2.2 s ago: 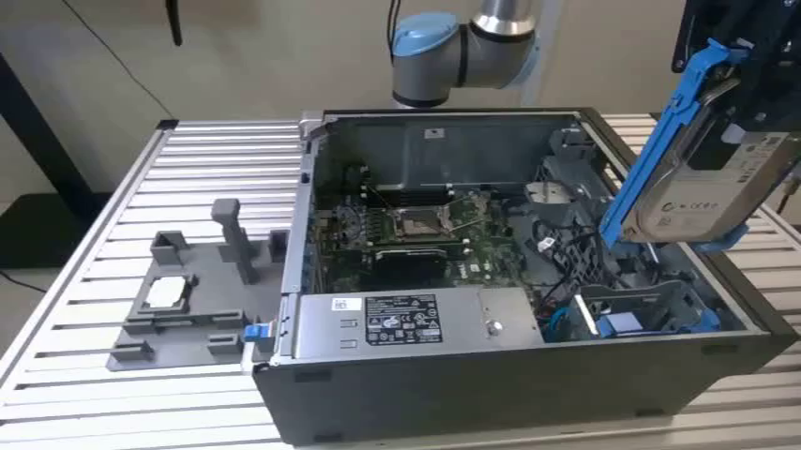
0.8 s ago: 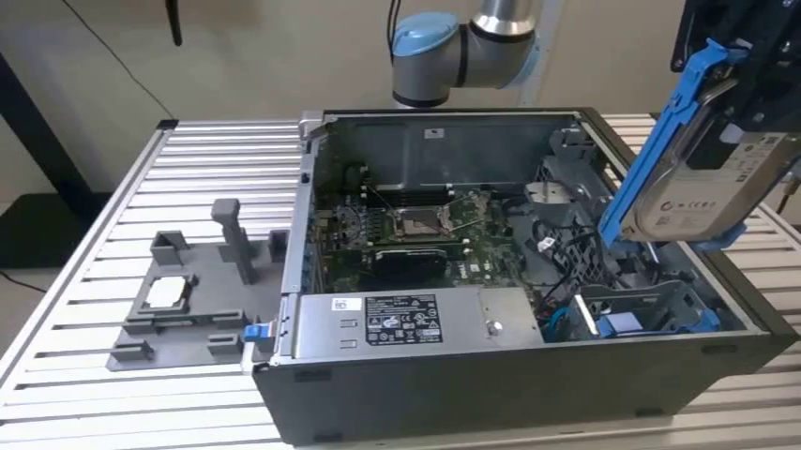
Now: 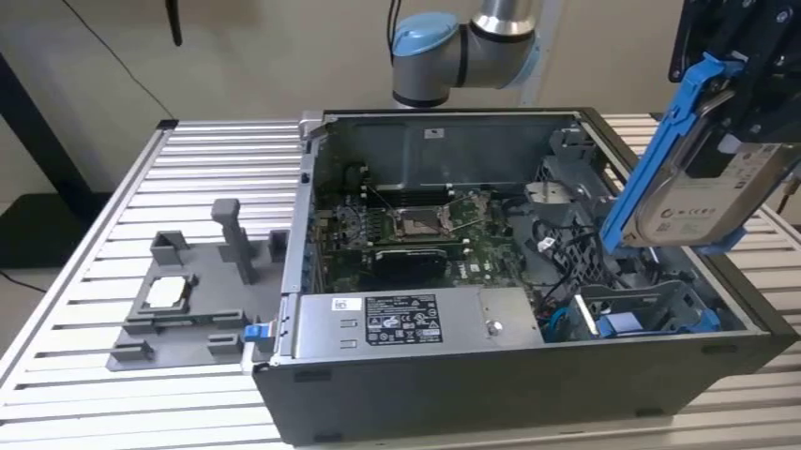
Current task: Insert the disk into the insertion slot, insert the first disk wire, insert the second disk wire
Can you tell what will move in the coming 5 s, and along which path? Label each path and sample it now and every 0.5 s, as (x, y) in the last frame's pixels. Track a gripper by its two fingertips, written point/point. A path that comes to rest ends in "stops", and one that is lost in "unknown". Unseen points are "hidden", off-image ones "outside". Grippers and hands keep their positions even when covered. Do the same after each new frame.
hard disk in blue caddy: (721, 164) (720, 166) (719, 168) (719, 170) (718, 171) (717, 173) (717, 174) (716, 176) (714, 179) (712, 183) (709, 188)
gripper: (679, 155)/(698, 174) (677, 158)/(696, 177) (677, 158)/(696, 177) (676, 160)/(695, 179) (675, 162)/(694, 181) (675, 164)/(694, 183) (675, 166)/(694, 185) (674, 167)/(693, 186) (672, 170)/(691, 189) stops

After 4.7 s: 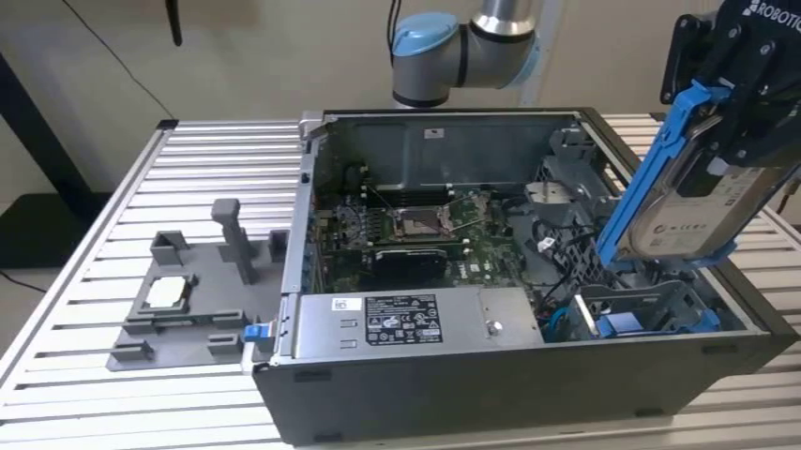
hard disk in blue caddy: (711, 185) (708, 190) (706, 196) (703, 201) (700, 208) (697, 215) (695, 222) (693, 229) (690, 237) (687, 244) (686, 249)
gripper: (670, 173)/(688, 192) (669, 176)/(686, 195) (666, 181)/(684, 200) (663, 188)/(680, 207) (660, 196)/(677, 215) (658, 202)/(675, 222) (656, 210)/(673, 230) (655, 215)/(671, 235) (653, 221)/(669, 242) (652, 227)/(667, 247) (651, 231)/(667, 252)

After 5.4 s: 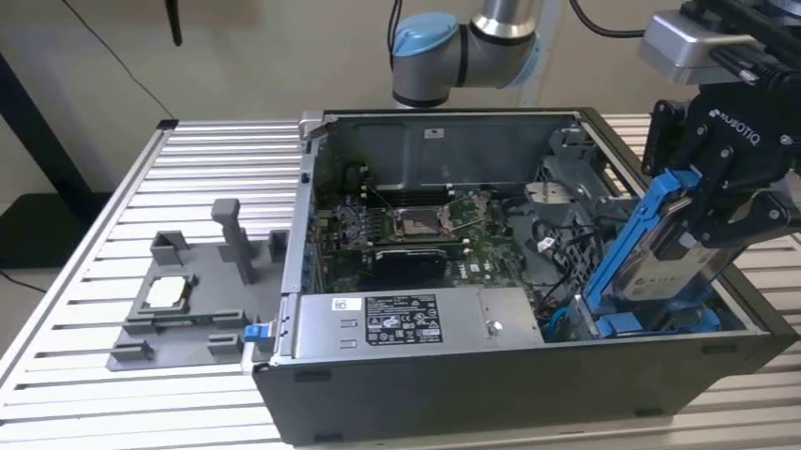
hard disk in blue caddy: (685, 252) (682, 256) (678, 263) (672, 272) (668, 279) (663, 287) (660, 291) (657, 295) (651, 303) (636, 324) (620, 345)
gripper: (649, 234)/(664, 254) (646, 237)/(661, 258) (642, 243)/(656, 264) (637, 250)/(651, 271) (633, 257)/(646, 277) (629, 263)/(642, 283) (628, 266)/(641, 286) (625, 270)/(638, 291) (623, 273)/(636, 293) (620, 267)/(640, 300) (623, 262)/(643, 294)

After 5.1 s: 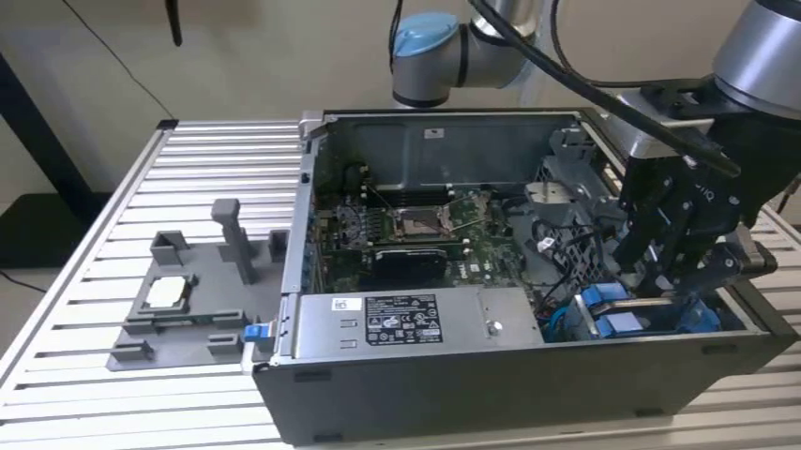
gripper: (624, 259)/(645, 292) (631, 245)/(652, 278) (635, 235)/(657, 266) (646, 226)/(668, 257) (654, 223)/(678, 253) (654, 221)/(680, 250) (650, 220)/(676, 247) (649, 223)/(675, 250) (648, 224)/(673, 249) (652, 228)/(667, 243) (654, 231)/(663, 239)

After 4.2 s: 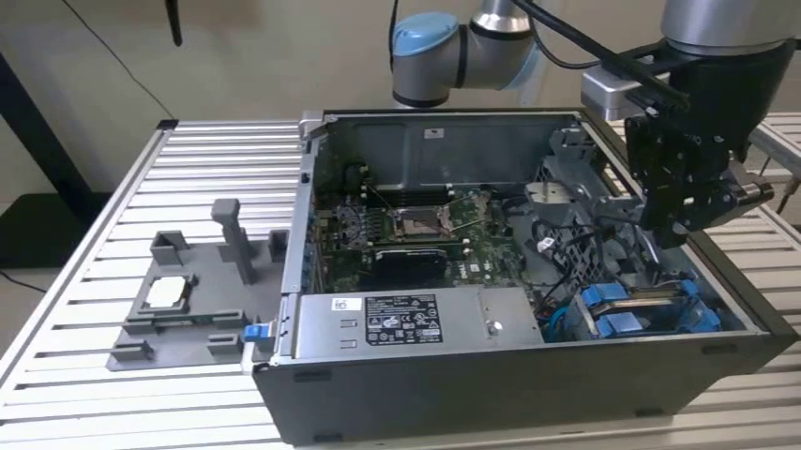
gripper: (649, 225)/(671, 247) (652, 228)/(666, 242) (655, 232)/(662, 238) (655, 232)/(662, 238) (654, 232)/(661, 238) (653, 236)/(659, 243) (653, 244)/(660, 250) (654, 252)/(661, 259) (656, 260)/(663, 267) stops

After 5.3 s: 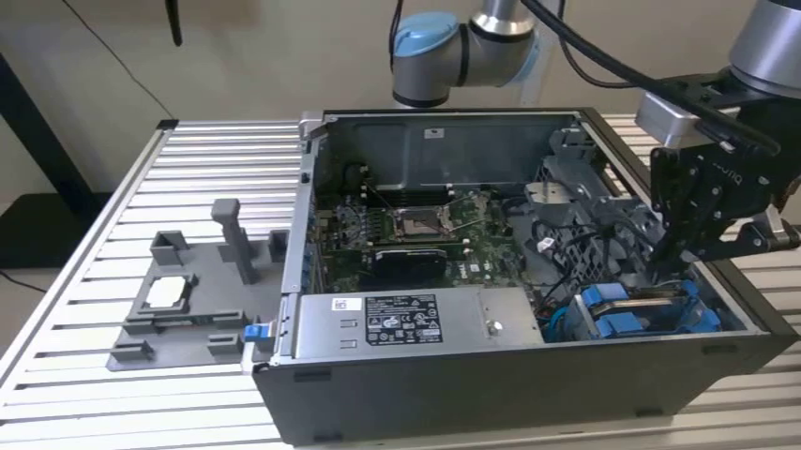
gripper: (662, 262)/(669, 269) (658, 263)/(664, 270) (656, 265)/(662, 272) (655, 267)/(661, 274) (655, 269)/(661, 277) (655, 272)/(660, 279) stops

